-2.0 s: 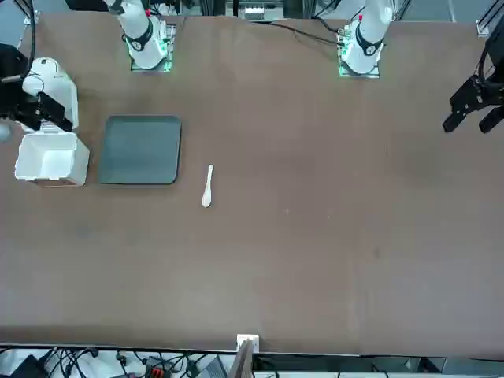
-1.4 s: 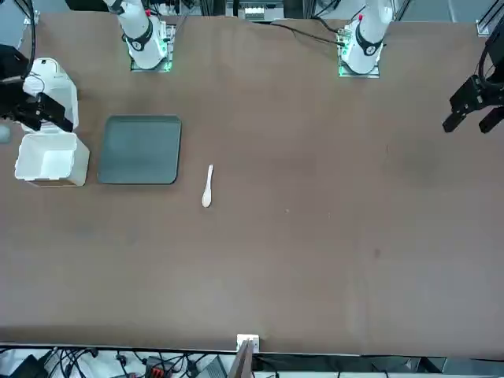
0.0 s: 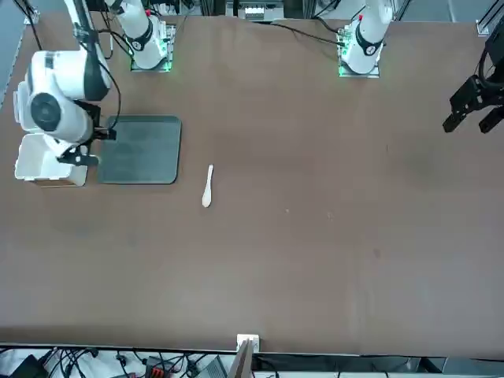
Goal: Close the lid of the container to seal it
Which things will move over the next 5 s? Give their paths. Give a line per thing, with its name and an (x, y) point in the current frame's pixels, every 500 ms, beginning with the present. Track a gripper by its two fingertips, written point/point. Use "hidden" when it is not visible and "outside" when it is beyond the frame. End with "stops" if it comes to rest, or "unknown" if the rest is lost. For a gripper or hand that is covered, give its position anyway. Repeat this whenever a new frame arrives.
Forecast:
translucent white hinged container lid: (47, 105) (47, 105) (47, 105) (47, 105) (47, 105) (47, 105) (47, 105) (45, 104) (40, 105) (34, 119) (36, 145)
left gripper: (96, 143)/(77, 144) (98, 134)/(85, 137) (94, 127)/(85, 130) (86, 121)/(81, 126) (78, 117)/(75, 122) (73, 114)/(71, 119) (69, 113)/(68, 118) (66, 111)/(65, 116) (61, 111)/(60, 116) (50, 117)/(49, 122) (34, 125)/(32, 130)

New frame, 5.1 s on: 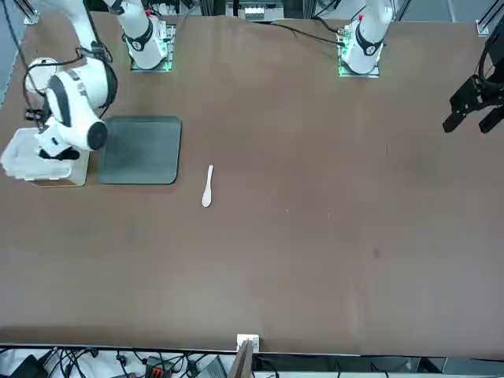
left gripper: (30, 128)/(28, 132) (13, 136)/(9, 140) (10, 135)/(6, 138) (16, 134)/(12, 135) (27, 142)/(23, 143) (35, 149)/(30, 150) (40, 155)/(34, 157) (44, 161)/(38, 163) (45, 163)/(38, 164) (45, 164)/(39, 166) (38, 162)/(32, 164)

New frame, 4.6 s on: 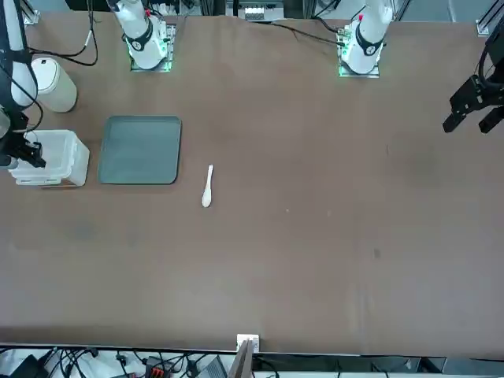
left gripper: (45, 165)/(39, 166) (36, 161)/(30, 163) (27, 158)/(21, 160) (20, 156)/(15, 158) (21, 159)/(16, 162) (22, 161)/(17, 164) (20, 158)/(15, 161) (28, 140)/(22, 143) (48, 134)/(28, 135) (57, 132)/(27, 131) (52, 135)/(20, 134)

